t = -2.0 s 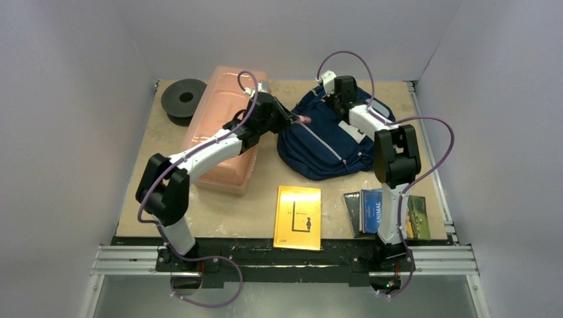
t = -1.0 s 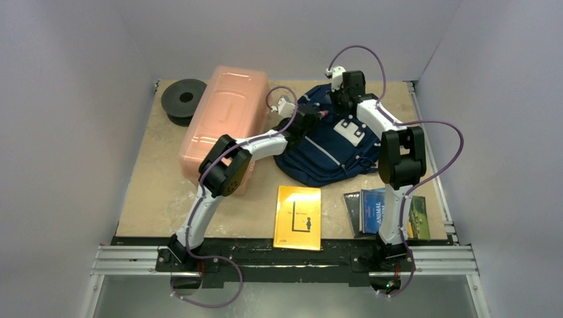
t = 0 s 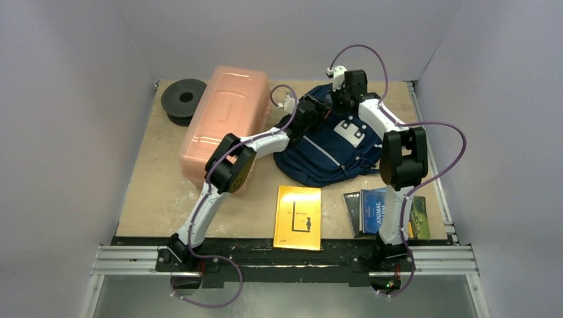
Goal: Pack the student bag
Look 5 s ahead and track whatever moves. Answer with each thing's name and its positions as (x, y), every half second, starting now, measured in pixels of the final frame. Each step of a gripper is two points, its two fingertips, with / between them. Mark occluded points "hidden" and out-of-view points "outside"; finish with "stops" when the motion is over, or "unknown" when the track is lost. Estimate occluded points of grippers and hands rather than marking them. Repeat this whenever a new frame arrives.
robot's left gripper: (325, 118)/(332, 105) (321, 121)/(332, 114) (304, 142)/(316, 136) (306, 145)/(317, 139) (306, 146)/(317, 141) (306, 147)/(316, 142) (301, 143)/(313, 140) (293, 146)/(307, 144) stops
robot's right gripper: (336, 107)/(336, 107) (334, 105)/(337, 103) (318, 117)/(335, 106) (322, 123)/(339, 110) (324, 114)/(341, 103) (325, 107)/(345, 99) (313, 99)/(324, 90) (306, 107)/(313, 99) (312, 100)/(313, 100) (319, 102)/(324, 100) (315, 105)/(325, 102)

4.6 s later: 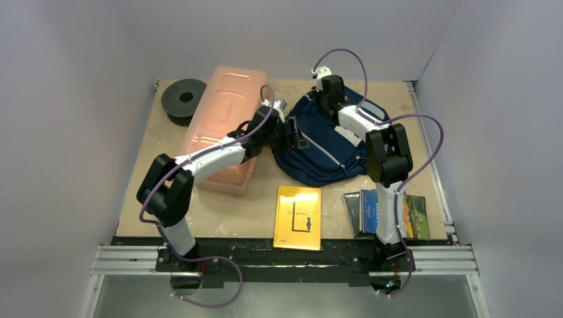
robot's left gripper: (293, 148)/(307, 145) (294, 148)/(307, 145) (295, 149)/(309, 145) (297, 145)/(310, 141) (302, 136)/(314, 130) stops
robot's right gripper: (320, 103)/(325, 101) (314, 105)/(325, 101) (310, 94)/(320, 89) (312, 97)/(316, 95) (313, 100)/(313, 100) (310, 97)/(320, 92) (311, 102)/(316, 98) (318, 98)/(319, 98) (327, 104)/(328, 103) (319, 94)/(332, 93) (309, 105)/(322, 97)

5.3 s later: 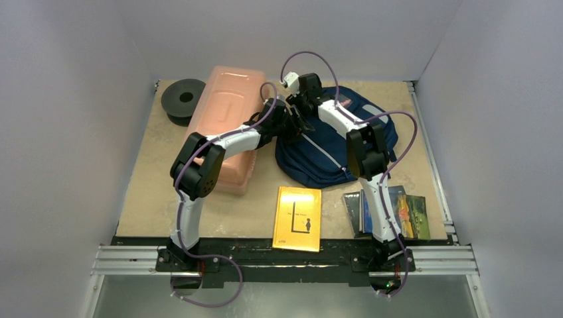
robot's left gripper: (303, 138)/(313, 130) (303, 138)/(313, 130) (301, 140)/(311, 131) (301, 140)/(311, 131) (302, 139)/(311, 131) (302, 139)/(311, 131) (302, 139)/(312, 130) (303, 136)/(313, 128) (311, 135)/(322, 129) (319, 141)/(328, 136) (319, 139)/(324, 132)
robot's right gripper: (304, 108)/(315, 98) (310, 107)/(322, 97) (318, 104)/(326, 99) (322, 104)/(325, 102) (326, 104)/(327, 103) (334, 109)/(336, 109) (337, 111)/(340, 113) (337, 102)/(343, 107) (334, 108)/(344, 113) (333, 111)/(340, 114) (339, 113)/(339, 113)

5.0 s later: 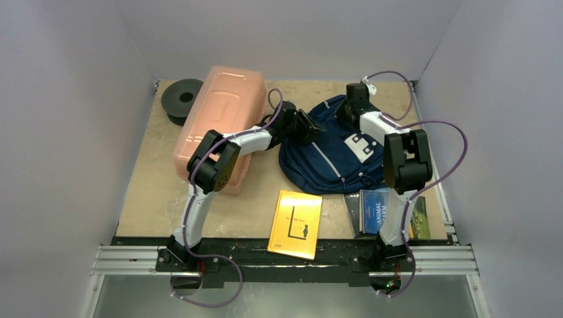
robot's left gripper: (318, 138)/(324, 131) (317, 132)/(322, 125) (318, 118)/(325, 114) (322, 114)/(325, 109) (320, 110)/(321, 109) (322, 111)/(329, 104) (322, 119)/(328, 113) (326, 119)/(331, 116) (323, 120)/(323, 119) (317, 118)/(318, 118) (317, 118)/(317, 118)
robot's right gripper: (340, 113)/(340, 113) (343, 113)/(343, 113) (333, 112)/(333, 112) (333, 110)/(333, 110) (339, 118)/(339, 118) (342, 110)/(342, 110) (336, 110)/(336, 110) (335, 108)/(335, 108) (335, 110)/(335, 110) (347, 118)/(347, 118) (356, 127)/(356, 127)

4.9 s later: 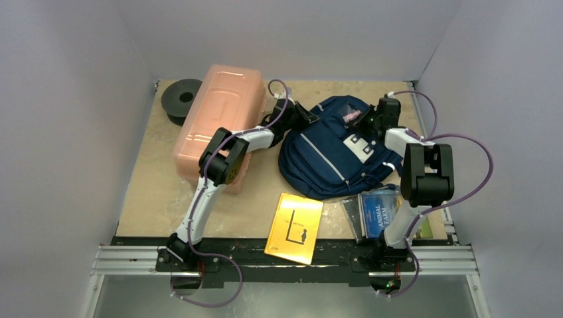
yellow book: (294, 228) (294, 228) (294, 228) (294, 228) (294, 228) (294, 228) (294, 228) (295, 228) (286, 219) (276, 209) (270, 212)
robot's left gripper: (317, 118)/(317, 118) (318, 116)/(319, 115) (306, 108)/(315, 104) (278, 135)/(286, 136) (277, 205)/(284, 210) (270, 225)/(280, 231) (271, 230)/(280, 234) (274, 231)/(282, 235) (261, 196)/(277, 204) (248, 187)/(266, 193) (272, 188)/(288, 193)
robot's right gripper: (351, 124)/(351, 124) (357, 120)/(362, 122) (348, 112)/(372, 115) (319, 173)/(342, 171) (307, 207)/(326, 210) (308, 232)/(321, 236) (308, 237)/(319, 241) (304, 235)/(313, 242) (305, 225)/(305, 225) (293, 216)/(293, 216) (316, 173)/(334, 179)

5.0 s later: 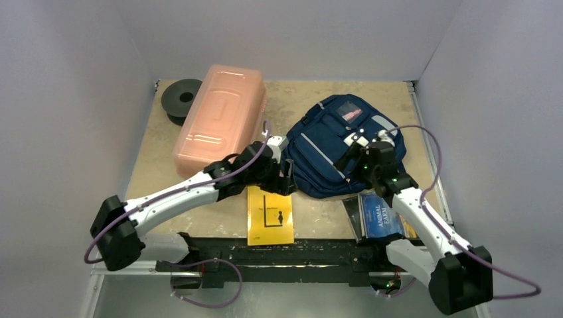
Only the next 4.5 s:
small pink eraser: (352, 114) (352, 114) (351, 113) (351, 112) (351, 112) (352, 111) (356, 107) stops
navy blue backpack: (341, 146) (341, 146) (341, 145) (341, 144) (341, 144) (342, 143) (339, 136) (336, 132) stops
robot's left gripper: (280, 184)/(296, 189) (316, 170)/(330, 172) (323, 167)/(337, 164) (315, 163)/(329, 158) (312, 167)/(324, 159) (317, 165)/(319, 163) (319, 143)/(319, 143) (318, 130)/(318, 130) stops
robot's right gripper: (335, 164)/(353, 174) (369, 168)/(379, 180) (368, 171)/(375, 178) (370, 168)/(378, 174) (371, 165)/(379, 171) (371, 162)/(380, 168) (368, 157)/(379, 161) (355, 157)/(366, 157) (354, 160)/(363, 159) (353, 157)/(353, 157)

